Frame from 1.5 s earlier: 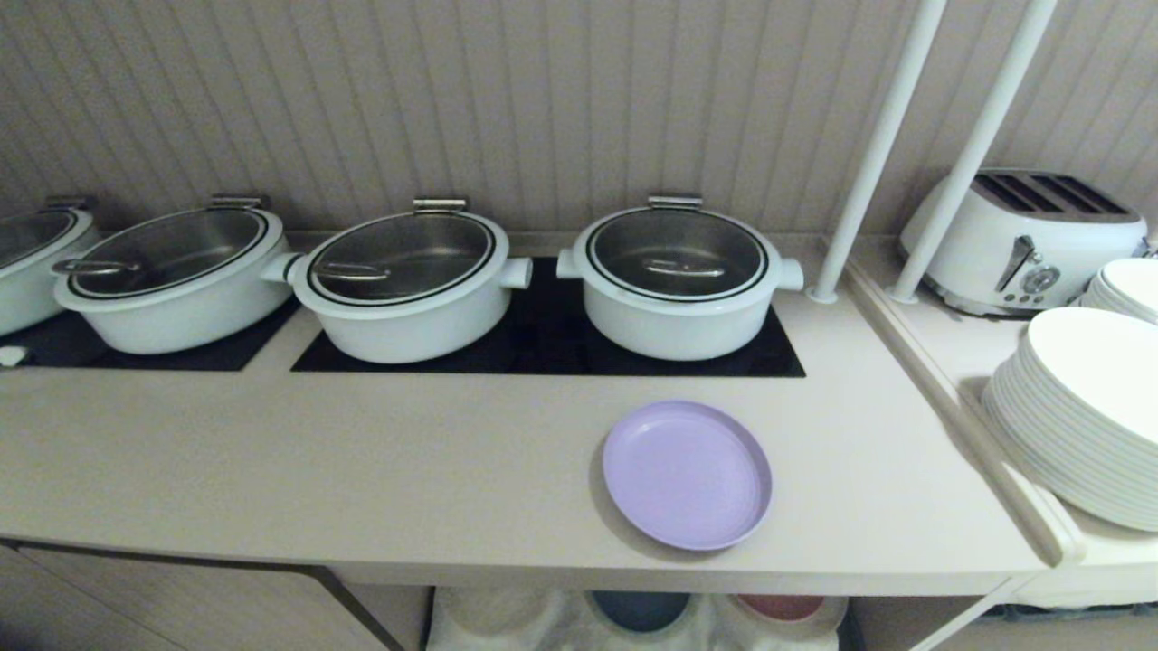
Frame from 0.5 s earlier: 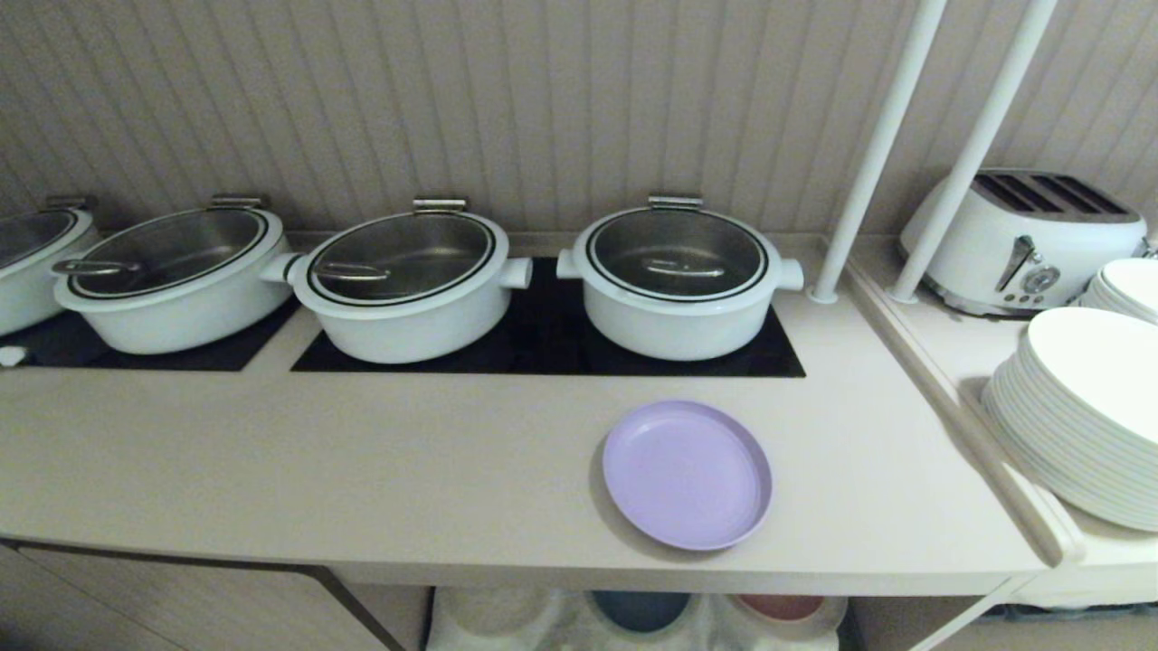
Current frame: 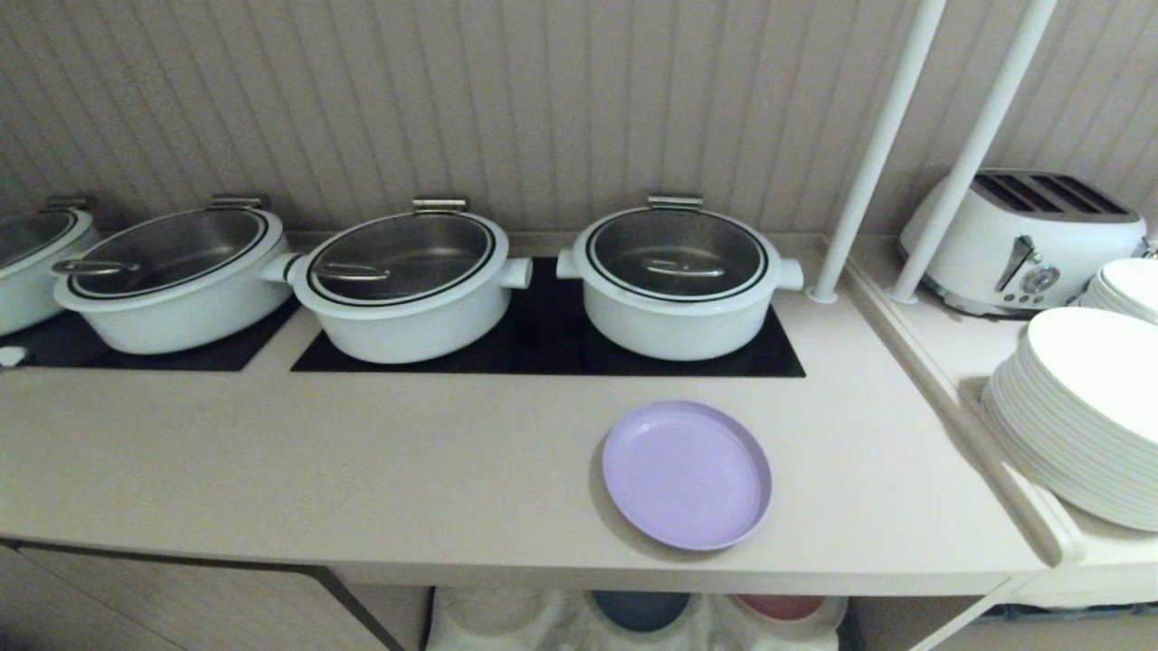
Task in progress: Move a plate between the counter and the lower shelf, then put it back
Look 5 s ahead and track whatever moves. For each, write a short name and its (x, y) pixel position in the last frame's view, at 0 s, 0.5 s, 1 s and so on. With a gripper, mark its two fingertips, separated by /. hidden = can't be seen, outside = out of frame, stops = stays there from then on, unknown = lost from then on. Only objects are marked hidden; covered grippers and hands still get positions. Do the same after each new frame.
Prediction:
robot's right gripper: outside outside outside (1082, 466)/(1085, 465) (983, 482)/(986, 482) (875, 442)/(877, 441) (815, 448)/(818, 448) (801, 465)/(804, 464) (779, 457)/(782, 456) (760, 461)/(796, 456) (744, 466)/(806, 458)

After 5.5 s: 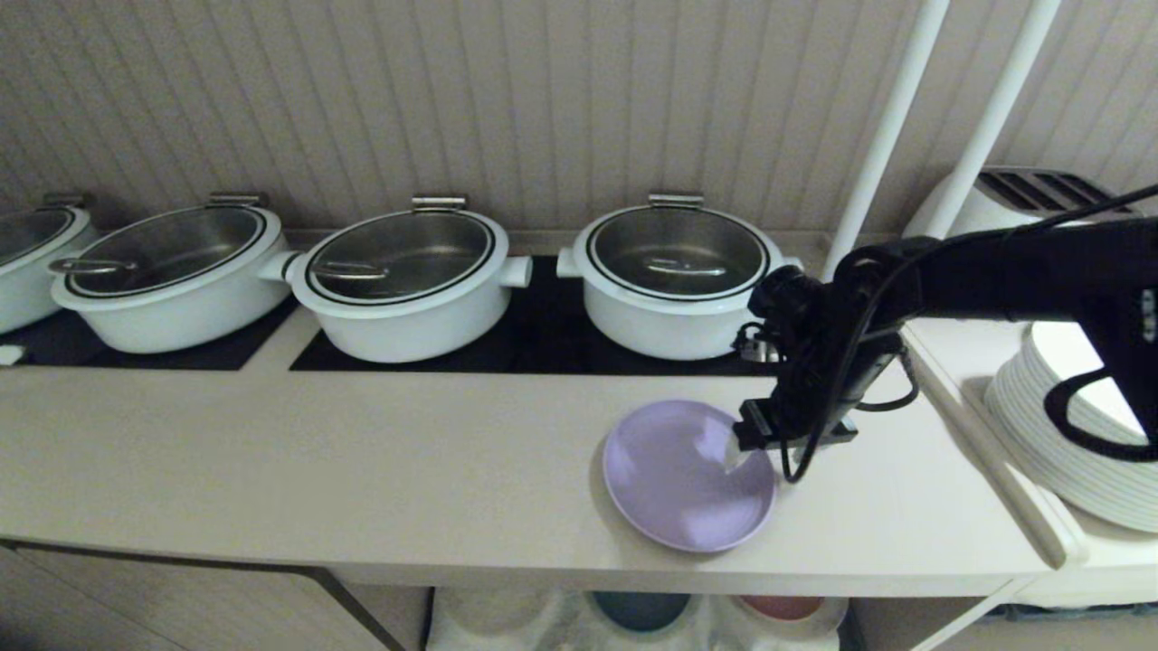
purple plate: (688, 476) (688, 476) (688, 476) (688, 476) (688, 476) (690, 476) (687, 478) (685, 479) (695, 482) (720, 485) (747, 486)
robot's right gripper: (729, 468)/(798, 459) (723, 463)/(795, 451) (723, 468)/(795, 454) (719, 466)/(792, 452) (719, 468)/(791, 454) (731, 468)/(776, 459) (750, 463)/(757, 461) (751, 463)/(759, 461) (768, 463)/(774, 462) (798, 466)/(803, 465) (829, 466)/(834, 466)

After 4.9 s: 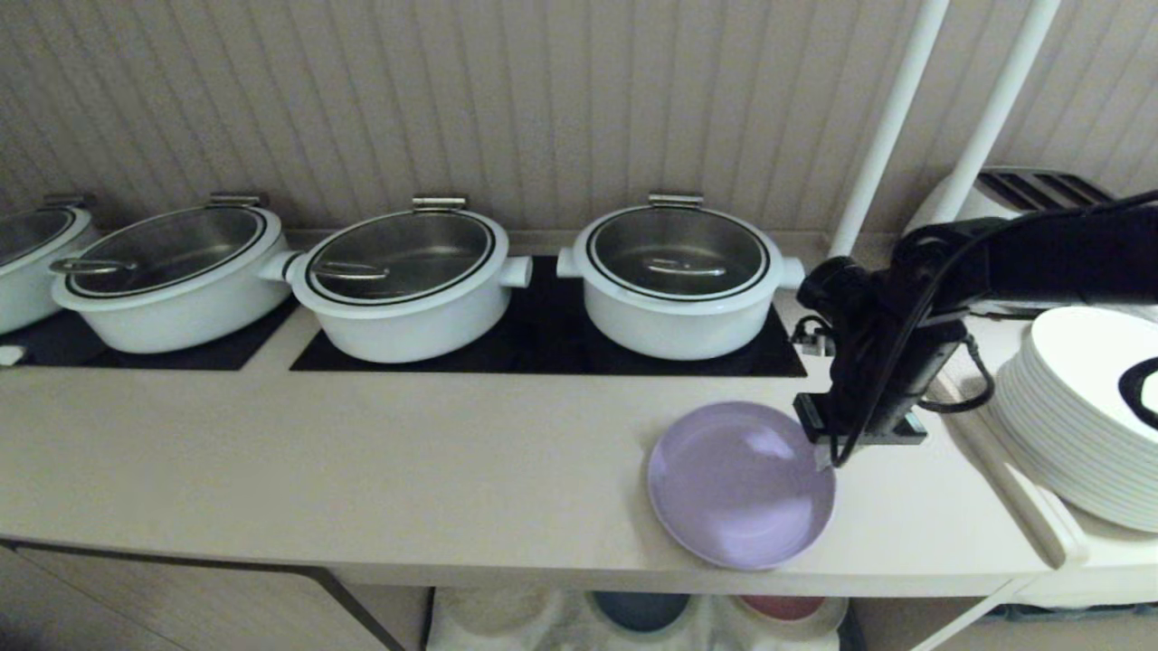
purple plate: (742, 485) (775, 494) (805, 512) (837, 545) (874, 592) (915, 644) (938, 649) stops
robot's right gripper: (824, 465)/(829, 465) (864, 473)/(869, 473) (897, 487)/(903, 488) (937, 531)/(943, 532) (996, 603)/(1003, 604) outside outside outside outside stops

